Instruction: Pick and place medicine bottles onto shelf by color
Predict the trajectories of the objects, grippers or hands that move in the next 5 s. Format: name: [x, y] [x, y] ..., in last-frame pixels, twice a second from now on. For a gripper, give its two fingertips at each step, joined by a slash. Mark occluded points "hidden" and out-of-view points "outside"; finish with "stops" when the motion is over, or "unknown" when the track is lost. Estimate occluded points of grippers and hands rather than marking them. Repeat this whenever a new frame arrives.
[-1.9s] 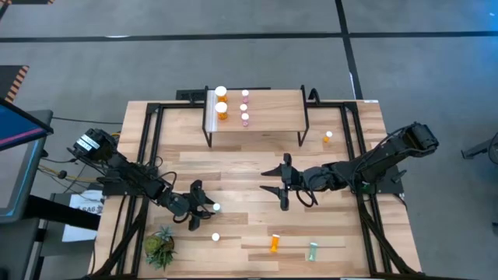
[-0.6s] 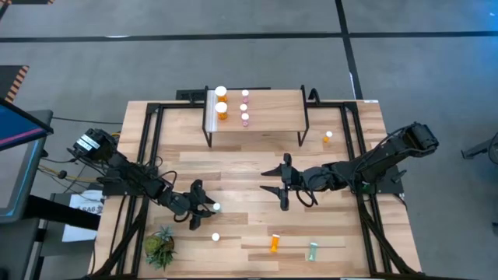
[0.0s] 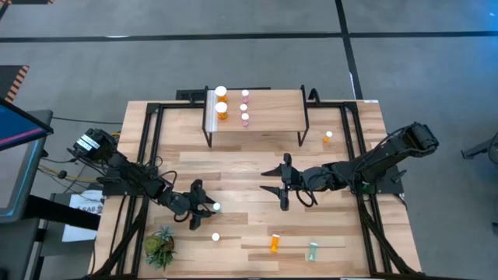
robot's left gripper: [216, 204]/[216, 213] [216, 206]/[216, 215] [212, 209]/[211, 218] [207, 194]/[207, 203] [202, 167]/[204, 176] [198, 155]/[202, 164] stops
robot's right gripper: [260, 186]/[261, 173] [260, 186]/[261, 173] [259, 186]/[261, 173] [240, 200]/[240, 187] [219, 213]/[218, 201] [216, 217]/[215, 205] [215, 216]/[214, 203] stops

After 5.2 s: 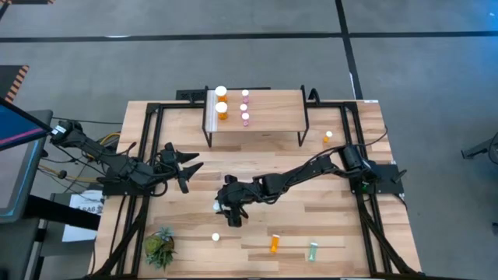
green medicine bottle with white cap: [217, 208] [217, 208] [217, 208] [217, 208] [217, 208] [217, 208] [217, 208] [217, 208] [218, 201] [224, 184] [242, 153]
robot's right gripper: [216, 214]/[216, 200] [217, 213]/[217, 199] [217, 214]/[217, 199] [221, 216]/[221, 202] [216, 216]/[216, 201] [216, 216]/[217, 202] [216, 216]/[216, 202] [216, 213]/[216, 204] [216, 212]/[216, 204] [221, 191]/[222, 183] [239, 157]/[240, 150]

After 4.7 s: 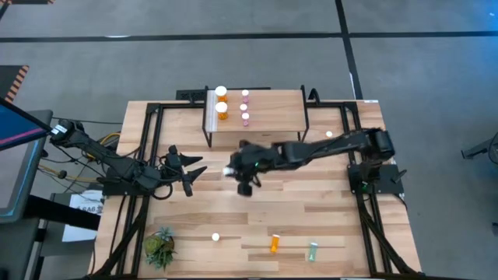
green medicine bottle with white cap: [229, 173] [251, 140] [266, 102] [260, 101] stops
robot's right gripper: [226, 177]/[226, 169] [249, 142]/[250, 135] [262, 103]/[266, 97] [256, 100]/[261, 95] [255, 99]/[259, 94] [258, 97]/[263, 92] [258, 99]/[264, 93] [259, 100]/[267, 92] [268, 113]/[275, 102] [296, 182]/[300, 170] [310, 225]/[315, 214]

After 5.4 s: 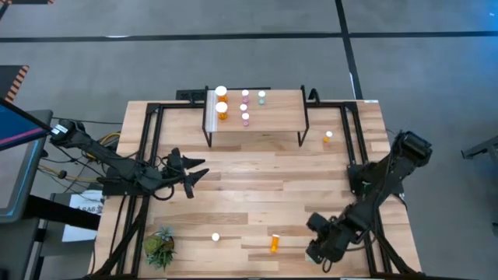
green medicine bottle with white cap: [313, 251] [313, 251] [313, 251] hidden hidden hidden hidden hidden hidden [291, 219] [265, 218]
robot's left gripper: [206, 161]/[209, 169] [215, 169]/[218, 177] [223, 180]/[223, 188] [228, 185]/[229, 194] [229, 186]/[229, 195] [229, 186]/[229, 195] [228, 187]/[229, 196] [228, 187]/[229, 197] [228, 188]/[229, 197] [229, 187]/[230, 196] [233, 195]/[232, 206]
robot's right gripper: [310, 251]/[317, 242] [311, 266]/[319, 258] [306, 258]/[314, 251] [298, 250]/[307, 242] [310, 244]/[316, 237] [314, 248]/[320, 241] [317, 251]/[321, 245] [316, 248]/[320, 241] [308, 242]/[311, 237] [289, 218]/[293, 212] [266, 212]/[269, 205]

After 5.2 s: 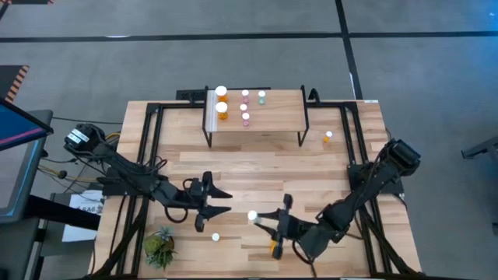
green medicine bottle with white cap: [254, 218] [237, 208] [236, 205] [235, 203] [234, 202] [234, 202] [230, 202] stops
robot's right gripper: [255, 222]/[257, 214] [237, 214]/[238, 205] [236, 210]/[237, 202] [235, 208]/[236, 200] [235, 209]/[236, 200] [234, 207]/[236, 199] [229, 209]/[230, 201] stops

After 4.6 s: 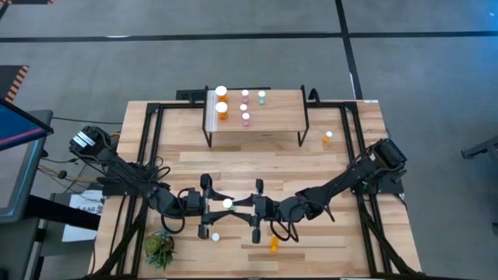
green medicine bottle with white cap: [230, 205] [230, 204] [230, 202] [227, 194] [227, 195] [227, 196] stops
robot's left gripper: [234, 200]/[234, 211] [234, 202]/[234, 208] [234, 200]/[235, 206] [230, 193]/[231, 198] [231, 194]/[231, 200] [231, 194]/[232, 200] [232, 200]/[232, 205] stops
robot's right gripper: [229, 212]/[230, 203] [229, 210]/[230, 201] [230, 212]/[232, 199] [235, 202]/[238, 188] [231, 201]/[234, 183] [230, 203]/[231, 183] [230, 208]/[229, 188] [230, 209]/[229, 189] [229, 204]/[228, 186] stops

